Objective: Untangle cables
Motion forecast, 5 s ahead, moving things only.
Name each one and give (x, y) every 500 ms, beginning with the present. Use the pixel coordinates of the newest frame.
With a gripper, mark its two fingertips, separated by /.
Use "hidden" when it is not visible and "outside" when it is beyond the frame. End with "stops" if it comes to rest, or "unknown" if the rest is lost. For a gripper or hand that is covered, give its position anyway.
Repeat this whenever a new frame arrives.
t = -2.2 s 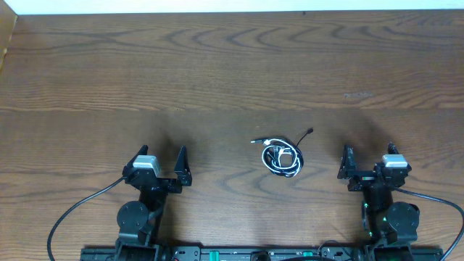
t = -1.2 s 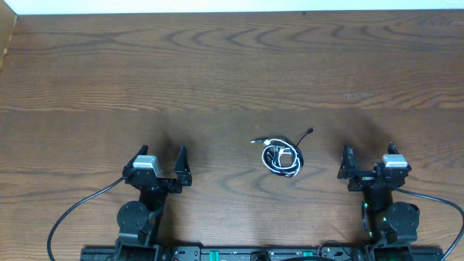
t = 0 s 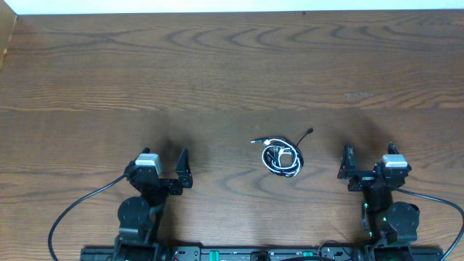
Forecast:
robot's left gripper: (150, 147)/(186, 151) (148, 131)/(186, 132) (152, 150)/(189, 147) (163, 155)/(197, 151) (158, 151)/(193, 147) (156, 148)/(193, 143) (155, 148)/(192, 144) (156, 148)/(192, 143) (155, 147)/(191, 142) (164, 144)/(200, 141) (221, 141)/(253, 146)
robot's right gripper: (347, 145)/(387, 145) (347, 145)/(387, 145) (347, 145)/(387, 144) (347, 145)/(387, 145) (347, 145)/(387, 145) (347, 145)/(387, 144) (346, 145)/(385, 145) (345, 146)/(383, 147) (344, 140)/(383, 142) (333, 141)/(371, 141) (324, 140)/(359, 136)

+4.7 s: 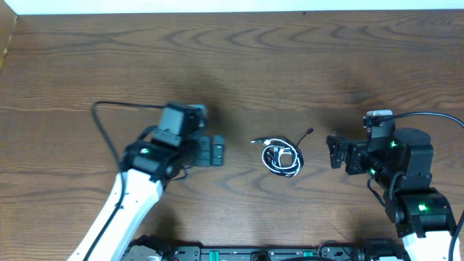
white cable: (281, 157) (281, 157) (281, 157) (283, 157) (283, 158) (287, 161) (294, 162) (307, 160) (285, 164) (288, 160) (294, 161)
black cable: (284, 154) (284, 154) (284, 154) (286, 155) (287, 156) (290, 161) (296, 157) (306, 158) (284, 156) (286, 151) (298, 154)
robot's left gripper: (190, 143)/(225, 147) (232, 150)/(262, 152) (260, 162)/(282, 163) (269, 163)/(289, 165) (272, 160)/(280, 161) (278, 154)/(279, 155) (290, 152)/(291, 152) (313, 152)/(314, 153) (271, 145)/(272, 146) (288, 139)/(288, 140) (301, 143)/(301, 144)
robot's right gripper: (328, 138)/(365, 135) (328, 143)/(364, 142) (326, 144)/(361, 145) (326, 144)/(361, 145) (326, 145)/(361, 146) (322, 150)/(355, 151) (311, 158)/(336, 160) (315, 160)/(324, 161) (344, 172)/(346, 173) (304, 155)/(321, 157) (295, 155)/(310, 164)

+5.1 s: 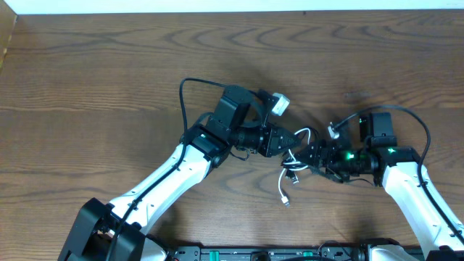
white cable: (294, 161) (294, 154) (293, 157) (299, 164) (300, 164) (290, 153) (284, 145) (278, 139) (278, 136) (276, 135) (270, 137)
black cable: (299, 154) (300, 148) (298, 152) (305, 158) (301, 160) (285, 155) (282, 150) (276, 149) (275, 145) (273, 142) (272, 141)
robot's left gripper: (301, 141)/(301, 142) (302, 136)/(302, 136) (298, 139)/(298, 139) (313, 149)/(314, 149) (291, 145)/(293, 145) (243, 114)/(244, 114) (226, 131)/(244, 132) (265, 151)/(284, 155) (268, 160)/(288, 157) (258, 160)/(277, 153) (263, 134)/(280, 126)
robot's right gripper: (296, 157)/(311, 169) (309, 165)/(319, 173) (303, 158)/(315, 168) (305, 154)/(316, 164) (312, 176)/(312, 176) (325, 172)/(325, 172) (316, 151)/(316, 151) (295, 138)/(295, 138) (292, 134)/(292, 134) (289, 131)/(289, 131) (284, 134)/(284, 134)

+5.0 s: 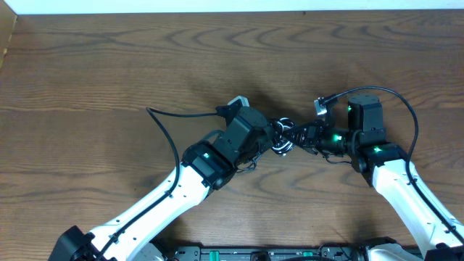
white cable: (270, 137) (266, 136) (265, 136) (270, 137) (263, 133) (254, 118) (247, 118) (244, 117) (254, 131) (256, 139) (255, 144)
black cable: (272, 141) (271, 141) (273, 147) (279, 159) (269, 139) (269, 122) (267, 124) (265, 123) (262, 148) (261, 158) (260, 163)
robot's left gripper: (263, 134)/(280, 126) (261, 119)/(266, 116) (270, 113)/(271, 112) (234, 97)/(244, 93) (222, 150)/(240, 142) (256, 150)/(273, 146) (252, 140)/(269, 149) (253, 145)/(257, 148) (236, 115)/(237, 115) (227, 118)/(250, 124) (249, 136)/(270, 142)
robot's right gripper: (284, 134)/(284, 134) (284, 142)/(284, 142) (286, 154)/(286, 154) (299, 157)/(299, 157) (292, 140)/(292, 140) (283, 120)/(283, 120) (280, 123)/(280, 123) (278, 121)/(278, 121) (290, 149)/(290, 149) (282, 141)/(282, 141) (276, 141)/(276, 141)

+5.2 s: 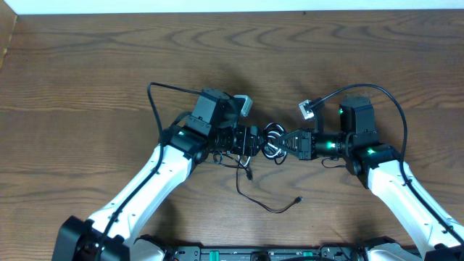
white cable: (255, 146) (258, 150) (261, 156) (265, 159) (273, 157) (259, 153) (248, 150) (223, 152) (232, 152) (254, 153) (262, 157)
black cable: (260, 165) (261, 168) (262, 173) (265, 175) (271, 173) (262, 170) (254, 166) (233, 154) (244, 154) (264, 159) (269, 164)
robot's left gripper: (249, 135)/(269, 141) (269, 149)/(270, 149) (268, 148)/(269, 149) (272, 151)/(273, 151) (282, 152)/(283, 153) (252, 138)/(253, 139) (232, 138)/(233, 138) (222, 124)/(223, 124) (250, 135)/(251, 136) (275, 145)/(276, 146) (278, 144)/(285, 148)
robot's right gripper: (275, 142)/(275, 142) (286, 148)/(289, 148) (303, 151)/(313, 153) (287, 145)/(300, 146) (294, 151)/(294, 151) (274, 157)/(274, 157) (272, 153)/(272, 153) (314, 158)/(329, 161) (274, 141)/(286, 137) (271, 146)/(277, 141) (283, 146)/(283, 146)

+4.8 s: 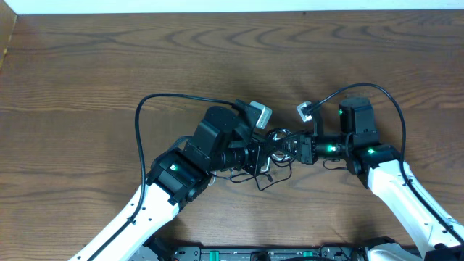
white cable: (260, 155) (260, 155) (251, 150) (251, 153) (249, 155) (250, 159) (249, 165) (247, 167) (270, 175) (258, 166) (255, 161)
black cable: (268, 160) (269, 162) (268, 152) (267, 151) (265, 157) (266, 162) (265, 168) (264, 170) (294, 182) (279, 175) (276, 165)
robot's left gripper: (280, 145)/(281, 145) (270, 147)/(286, 157) (244, 130)/(263, 136) (252, 126)/(269, 132) (257, 124)/(273, 131) (239, 121)/(252, 125) (260, 127)/(271, 134) (262, 131)/(272, 137) (256, 141)/(272, 150) (272, 156)/(287, 167) (257, 151)/(274, 161)
robot's right gripper: (276, 145)/(277, 144) (283, 132)/(283, 132) (271, 134)/(271, 134) (270, 139)/(270, 139) (266, 143)/(266, 143) (264, 149)/(264, 149) (264, 154)/(264, 154) (266, 152)/(266, 152) (293, 160)/(293, 160) (280, 145)/(280, 145) (270, 138)/(270, 138)

